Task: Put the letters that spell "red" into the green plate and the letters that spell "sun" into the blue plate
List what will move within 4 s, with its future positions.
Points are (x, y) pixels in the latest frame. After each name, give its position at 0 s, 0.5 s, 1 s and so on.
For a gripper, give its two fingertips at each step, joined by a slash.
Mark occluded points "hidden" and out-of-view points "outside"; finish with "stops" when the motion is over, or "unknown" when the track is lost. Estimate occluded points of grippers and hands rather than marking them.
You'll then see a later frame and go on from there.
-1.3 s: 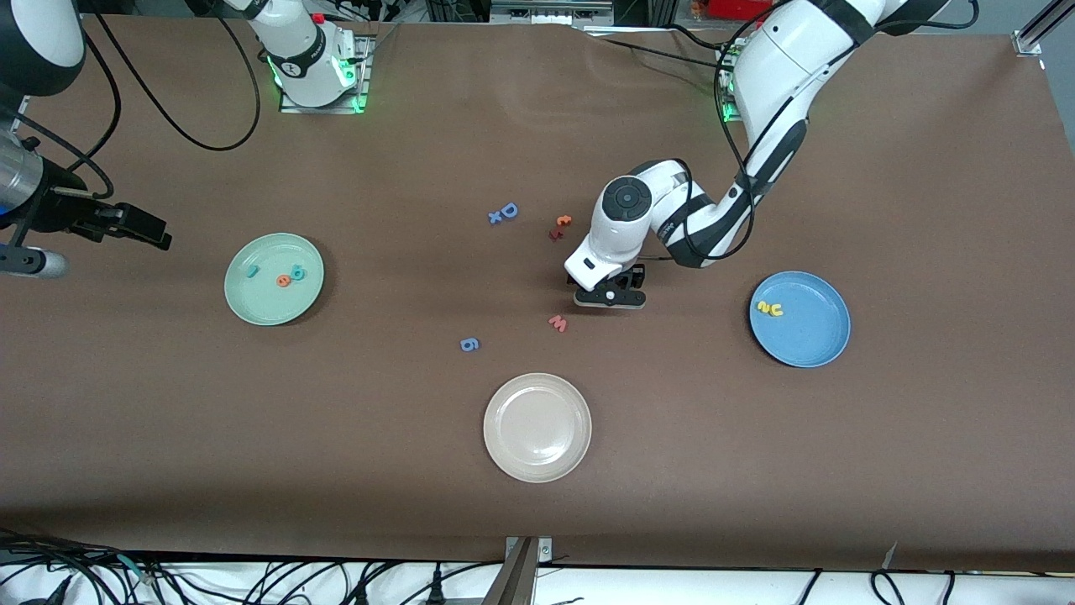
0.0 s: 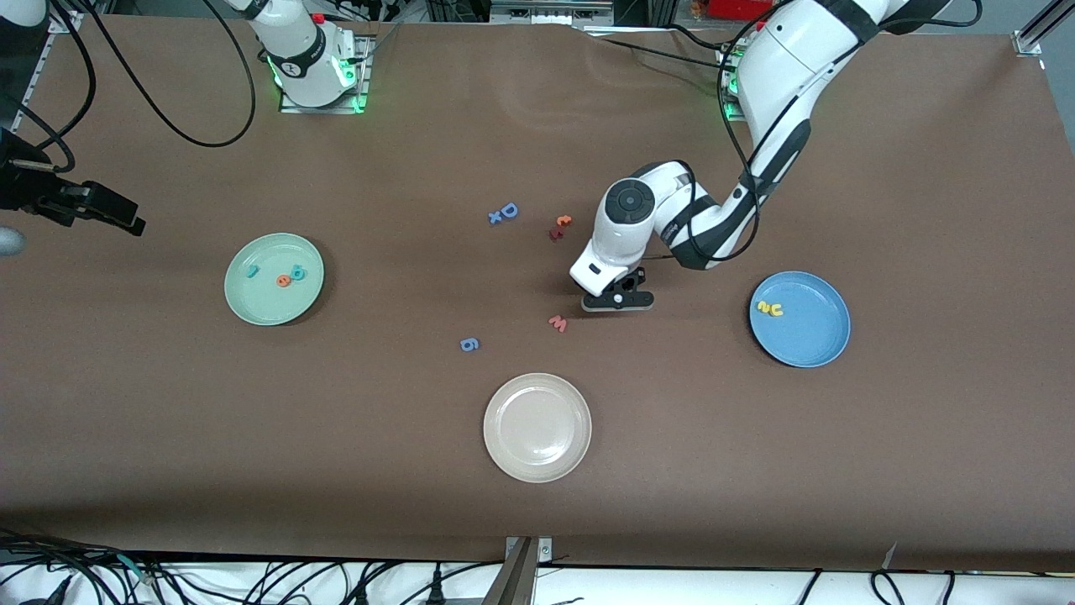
robot's left gripper: (599, 292)/(610, 292) (675, 310)/(688, 310) (753, 305)/(767, 306) (779, 299)/(805, 303) (804, 302)/(854, 307) (872, 297)/(930, 296) (900, 270)/(962, 266) (915, 205)/(981, 202) (919, 196)/(987, 193)

